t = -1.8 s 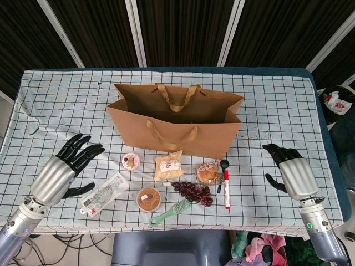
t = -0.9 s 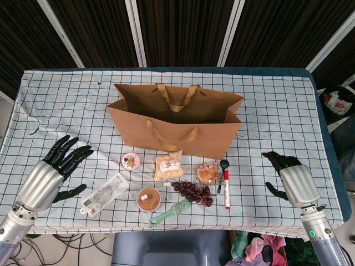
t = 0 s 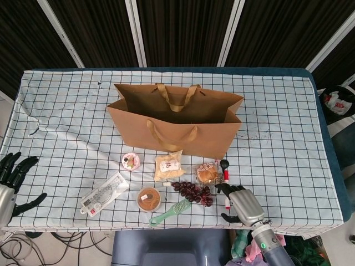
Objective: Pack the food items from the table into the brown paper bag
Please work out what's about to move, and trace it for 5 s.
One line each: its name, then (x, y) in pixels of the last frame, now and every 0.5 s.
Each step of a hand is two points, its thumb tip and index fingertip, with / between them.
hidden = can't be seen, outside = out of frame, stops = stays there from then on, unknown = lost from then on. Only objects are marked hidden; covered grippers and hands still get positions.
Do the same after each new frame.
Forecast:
bunch of dark red grapes: (194, 193) (193, 192) (193, 192) (193, 192) (193, 191) (193, 191) (197, 190) (219, 175) (252, 147) (264, 100) (230, 88)
bun in clear wrapper: (208, 173) (207, 173) (206, 169) (207, 166) stops
left robot hand: (45, 194)/(38, 160) (45, 192)/(37, 158) (44, 191)/(35, 157) (44, 191)/(35, 156) (45, 191)/(36, 157) (45, 192)/(37, 158) (44, 192)/(37, 158) (44, 192)/(37, 158) (44, 192)/(37, 158) (43, 192)/(34, 158) (39, 191)/(30, 157)
right robot hand: (222, 214)/(215, 186) (208, 212)/(201, 185) (201, 207)/(194, 181) (200, 204)/(193, 180) (204, 202)/(199, 183) (202, 199)/(198, 184) (204, 196)/(201, 184) (224, 182)/(222, 170) (256, 159)/(255, 141) (267, 115)/(269, 90) (233, 99)/(233, 77)

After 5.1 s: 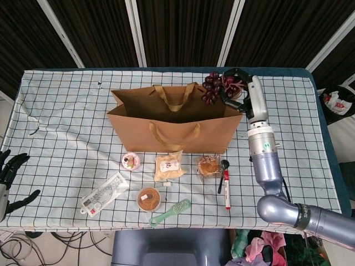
bunch of dark red grapes: (221, 87) (200, 114) hidden hidden hidden hidden hidden hidden hidden hidden hidden
bun in clear wrapper: (209, 167) (209, 167) (209, 167) (209, 167) (209, 167) (209, 167) (209, 167) (207, 166) (209, 168) (211, 163) (234, 140)
right robot hand: (224, 97)/(223, 76) (205, 113)/(207, 82) (196, 119)/(202, 81) (235, 110)/(247, 80) (260, 165)/(263, 131) (238, 193)/(230, 161) (216, 185)/(204, 156) (211, 182)/(200, 155) (209, 177)/(201, 158) (210, 173)/(205, 152) (231, 154)/(232, 128)

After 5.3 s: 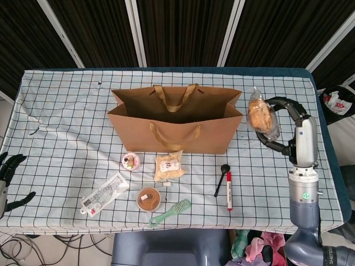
bun in clear wrapper: (262, 116) (224, 92) (197, 118) hidden hidden (191, 127) (191, 127) (191, 127) (191, 127) hidden hidden
left robot hand: (34, 193)/(26, 157) (35, 192)/(28, 156) (37, 192)/(29, 157) (37, 193)/(29, 157) (37, 193)/(29, 157) (37, 193)/(29, 156) (37, 192)/(28, 156) (37, 193)/(29, 156) (39, 194)/(32, 157) stops
right robot hand: (258, 134)/(265, 101) (221, 104)/(224, 75) (200, 120)/(201, 86) (208, 121)/(218, 81) (234, 130)/(248, 96) (236, 172)/(239, 147) (201, 192)/(195, 167) (183, 182)/(175, 159) (180, 178)/(171, 157) (176, 177)/(167, 157) (172, 176)/(165, 158)

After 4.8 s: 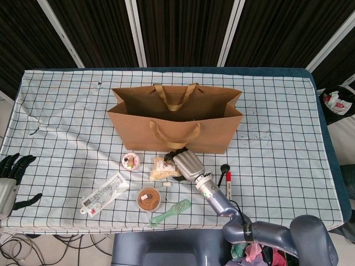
yellow snack packet with white label: (166, 168) (164, 168) (185, 160) (225, 142) (217, 113) (191, 101) (192, 121) (194, 126) stops
left robot hand: (41, 194)/(35, 157) (41, 194)/(34, 157) (40, 194)/(33, 157) (40, 195)/(35, 158) (41, 195)/(36, 158) (41, 194)/(35, 157) (41, 194)/(34, 157) (41, 193)/(33, 157) (47, 192)/(41, 156) (92, 203)/(103, 168) (127, 210)/(145, 179)
right robot hand: (172, 177)/(165, 158) (170, 174)/(165, 157) (192, 169)/(191, 150) (232, 155)/(235, 132) (225, 126)/(228, 101) (198, 111)/(199, 88) (193, 117)/(196, 81) (237, 108)/(254, 72) (301, 162)/(315, 129) (302, 189)/(313, 158) (297, 193)/(301, 161)

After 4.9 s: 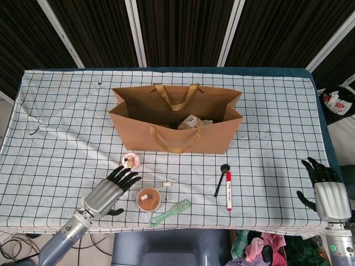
round clear tub of brown pastry: (149, 199) (149, 199) (149, 199) (146, 195) (151, 192) (151, 164) (152, 125) (157, 107) (163, 125) (164, 129) (164, 129)
left robot hand: (123, 210)/(141, 178) (143, 212)/(164, 183) (147, 213)/(167, 188) (145, 207)/(161, 187) (149, 206)/(165, 185) (152, 181)/(164, 156) (157, 143)/(164, 113) (162, 123)/(168, 92) (157, 123)/(165, 86) (119, 138)/(124, 101) (80, 164)/(82, 130)
right robot hand: (298, 192)/(302, 161) (292, 194)/(296, 162) (291, 194)/(295, 163) (292, 193)/(297, 162) (295, 192)/(301, 161) (296, 192)/(303, 161) (297, 192)/(303, 161) (296, 192)/(303, 161) (292, 194)/(296, 163) (294, 193)/(299, 162) (287, 194)/(289, 164)

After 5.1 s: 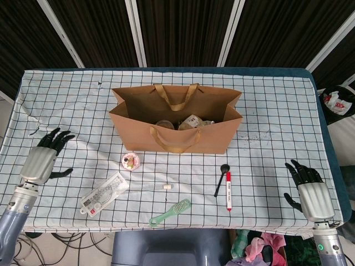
small pink cake: (131, 161) (131, 161) (131, 161) (131, 162) (130, 164) (129, 165) (129, 166) (131, 169) (139, 171) (156, 126) (156, 106)
left robot hand: (72, 170)/(74, 136) (101, 179)/(109, 148) (123, 177)/(133, 151) (128, 177)/(139, 151) (130, 177)/(140, 152) (128, 177)/(138, 152) (127, 176)/(137, 154) (130, 179)/(139, 158) (135, 182)/(146, 159) (153, 139)/(163, 112) (158, 121)/(161, 91)
right robot hand: (285, 194)/(286, 164) (291, 194)/(293, 163) (292, 193)/(296, 162) (293, 192)/(296, 162) (294, 191)/(298, 161) (295, 190)/(299, 160) (295, 190)/(299, 160) (296, 190)/(301, 160) (296, 190)/(301, 160) (293, 191)/(296, 162) (293, 191)/(297, 161)

